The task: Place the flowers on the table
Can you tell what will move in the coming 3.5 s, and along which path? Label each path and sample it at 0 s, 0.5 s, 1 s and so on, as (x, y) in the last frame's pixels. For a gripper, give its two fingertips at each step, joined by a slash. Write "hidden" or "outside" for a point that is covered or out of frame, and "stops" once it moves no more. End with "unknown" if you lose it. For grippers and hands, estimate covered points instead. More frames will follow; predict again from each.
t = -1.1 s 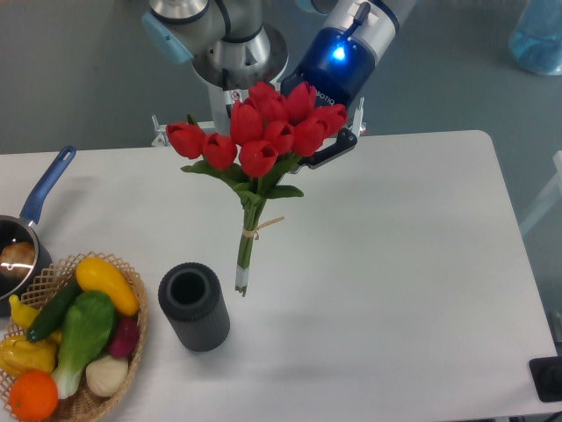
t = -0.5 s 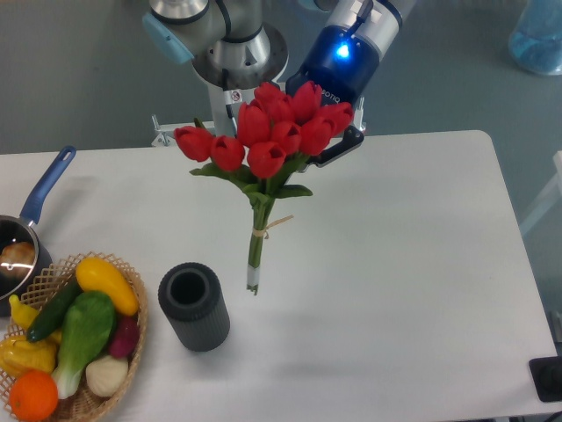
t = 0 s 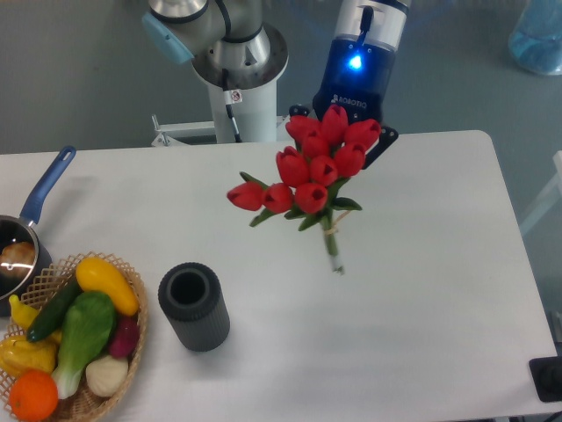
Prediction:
bouquet of red tulips: (313, 178) (336, 193) (329, 208) (321, 222) (318, 234) (316, 242) (320, 251) (325, 255)
gripper: (332, 200)/(314, 195) (366, 189)/(351, 185) (355, 200)/(342, 195) (342, 216)/(331, 209) (336, 229)/(326, 222) (331, 237)/(320, 230) (346, 248)/(316, 227) (358, 250)/(319, 225)

